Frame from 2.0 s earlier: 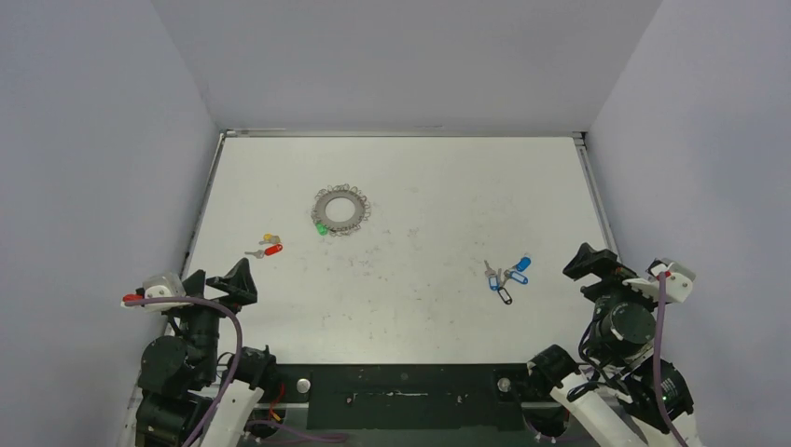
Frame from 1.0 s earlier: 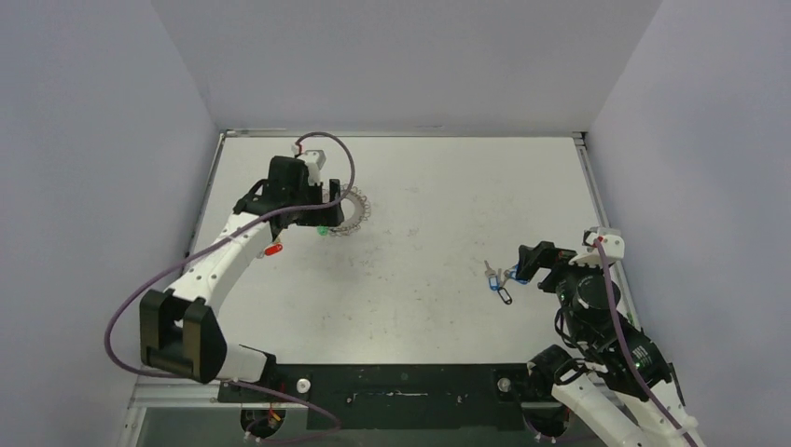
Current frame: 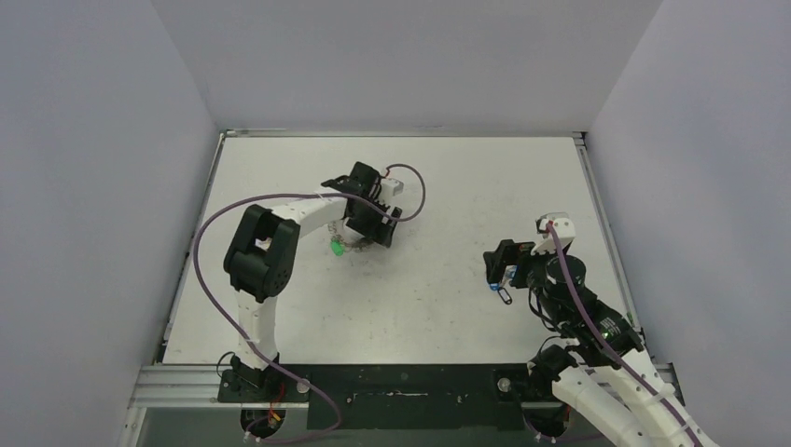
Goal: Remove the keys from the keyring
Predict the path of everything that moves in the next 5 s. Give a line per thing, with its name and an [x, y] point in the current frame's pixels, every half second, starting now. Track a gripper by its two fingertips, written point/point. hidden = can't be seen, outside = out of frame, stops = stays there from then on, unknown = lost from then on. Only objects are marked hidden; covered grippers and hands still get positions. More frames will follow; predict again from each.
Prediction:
metal ring disc with small keyrings: [356, 225] [406, 275] [409, 274] [414, 276] [419, 273] [427, 254] [420, 240] [410, 227] [407, 220] [398, 215] [399, 211]
key with green tag: [337, 247] [371, 280] [372, 281] [377, 287] [391, 292] [417, 290] [415, 281] [401, 273] [397, 259] hidden [402, 261]
robot's left gripper: [369, 236]/[390, 247] [396, 261]/[420, 272] [377, 264]/[394, 265] [386, 275]/[397, 274] [385, 281]/[398, 279] [376, 247]/[394, 251] [385, 234]/[397, 239] [394, 232]/[397, 234] [398, 235]/[399, 235] [387, 227]/[389, 226] [390, 224]/[391, 223]
robot's right gripper: [485, 254]/[525, 249] [467, 264]/[504, 264] [440, 280]/[463, 286] [432, 281]/[446, 287] [431, 268]/[434, 269] [442, 244]/[446, 244] [435, 232]/[438, 231] [431, 217]/[432, 216] [427, 216]/[438, 210] [417, 265]/[440, 247] [397, 277]/[419, 253]

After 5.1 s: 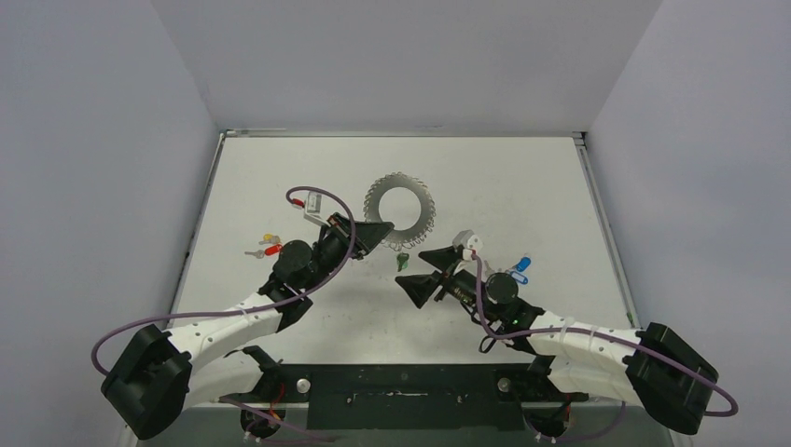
metal ring disc with small keyrings: [399, 210] [406, 207] [402, 204] [397, 206] [400, 206] [402, 207] [404, 207] [404, 207] [398, 220] [405, 284] [390, 285]
robot's left gripper: [390, 223]/[392, 223] [397, 222]/[399, 222] [394, 218]/[395, 218] [389, 220]/[390, 220] [391, 221]/[393, 221] [393, 222]/[395, 221] [395, 223]/[397, 222] [396, 223]/[397, 222] [387, 232]/[389, 232] [353, 255]/[364, 253] [359, 257]/[374, 267]
robot's right gripper: [397, 276]/[419, 252] [394, 265]/[410, 248] [405, 257]/[407, 255] [413, 262]/[414, 260] [402, 265]/[410, 257] [397, 267]/[413, 249] [397, 260]/[409, 247] [401, 252]/[404, 249] [414, 259]/[416, 257] [408, 268]/[410, 265] [404, 275]/[405, 272]

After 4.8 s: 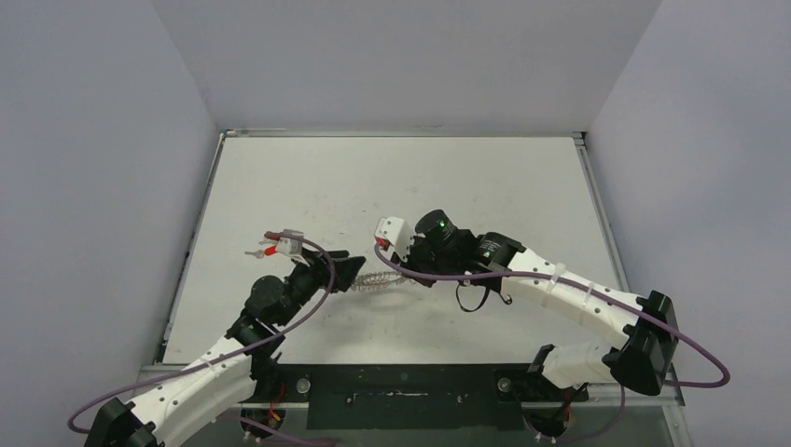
metal ring disc with small keyrings: [383, 280] [406, 296] [406, 293] [403, 296] [403, 303] [403, 307] [398, 307] [396, 307] [401, 309] [406, 307] [405, 315]
robot's left gripper: [348, 252]/[363, 257] [377, 268]/[387, 285] [392, 284]/[395, 299] [395, 280]/[400, 299] [395, 286]/[398, 297] [399, 291]/[399, 293] [397, 285]/[397, 288] [399, 285]/[399, 287] [400, 293]/[401, 296] [404, 293]/[404, 295] [403, 278]/[406, 292]
robot's right gripper: [404, 273]/[405, 270] [406, 285]/[407, 282] [404, 289]/[405, 286] [402, 290]/[402, 287] [401, 290]/[402, 287] [409, 290]/[409, 286] stops

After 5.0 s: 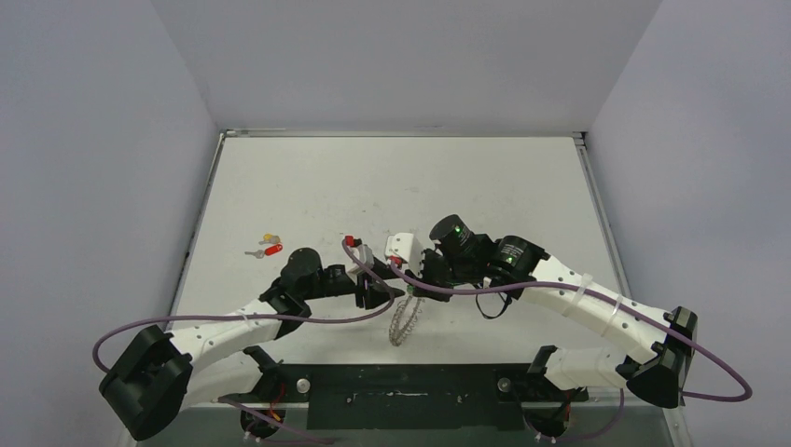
metal ring disc with small keyrings: [405, 316] [413, 304] [412, 296] [414, 295] [417, 293] [415, 300] [416, 298] [413, 305] [418, 304] [415, 298] [411, 303]
robot's left gripper: [402, 275]/[405, 291] [394, 273]/[401, 293] [404, 279]/[408, 291] [405, 283]/[405, 285] [401, 291]/[402, 294] [404, 288]/[408, 302] [409, 281]/[416, 299] [404, 275]/[412, 293] [410, 279]/[415, 292] stops
robot's right gripper: [414, 292]/[415, 288] [411, 285]/[413, 281] [403, 292]/[405, 289] [406, 287]/[407, 284] [430, 286]/[432, 284] [422, 289]/[424, 286] [417, 286]/[419, 284] [417, 288]/[419, 285] [414, 291]/[416, 288] [415, 290]/[417, 287] [425, 284]/[427, 281]

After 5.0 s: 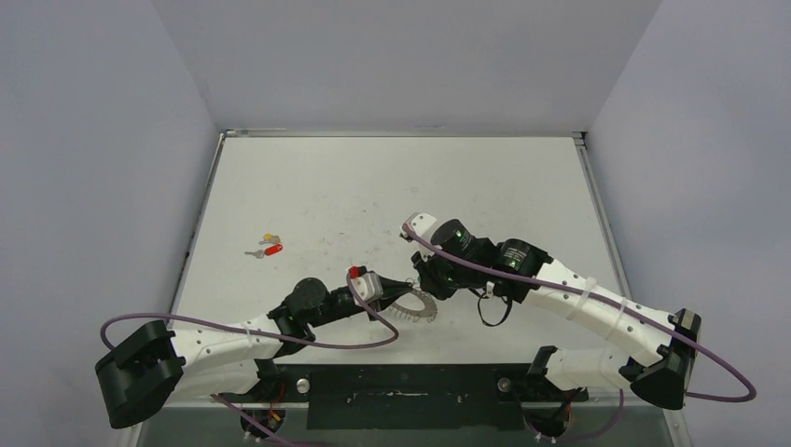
metal ring disc with small keyrings: [410, 304] [406, 308] [408, 309] [407, 314] [408, 316] [410, 311] [409, 306] [409, 306] [403, 288] [388, 297] [388, 298]
key with green tag: [418, 282] [417, 292] [417, 295] hidden hidden hidden hidden hidden [472, 265] stops
robot's left gripper: [412, 285]/[413, 287] [411, 295]/[412, 297] [411, 297]/[412, 300] [406, 292]/[410, 306] [408, 292]/[411, 303] [410, 296]/[411, 298] [410, 298]/[411, 300] [407, 289]/[408, 291] [393, 267]/[395, 270] [353, 244]/[375, 255] [264, 246]/[304, 255]
robot's right gripper: [424, 285]/[427, 282] [423, 296]/[425, 294] [422, 299]/[424, 297] [416, 302]/[417, 299] [413, 302]/[414, 299] [419, 300]/[420, 297] [431, 296]/[433, 293] [472, 277]/[475, 276] [465, 265]/[498, 259] [510, 239]/[556, 240] [583, 259]/[634, 272]

